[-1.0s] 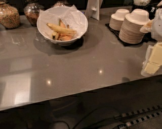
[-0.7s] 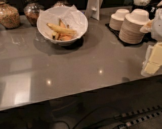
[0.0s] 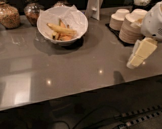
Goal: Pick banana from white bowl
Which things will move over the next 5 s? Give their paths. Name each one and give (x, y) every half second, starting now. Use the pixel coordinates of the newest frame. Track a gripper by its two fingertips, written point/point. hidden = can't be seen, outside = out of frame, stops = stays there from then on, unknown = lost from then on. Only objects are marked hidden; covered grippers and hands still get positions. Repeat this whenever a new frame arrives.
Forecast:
robot gripper with cream fingers: (129, 67)/(131, 25) (108, 50)/(112, 12) (87, 37)/(90, 2) (86, 36)/(89, 1) (81, 32)/(82, 1) (75, 29)/(74, 6) (70, 28)/(69, 19) (68, 32)/(67, 22) (67, 37)/(65, 23) (68, 38)/(66, 25) (68, 39)/(67, 27)

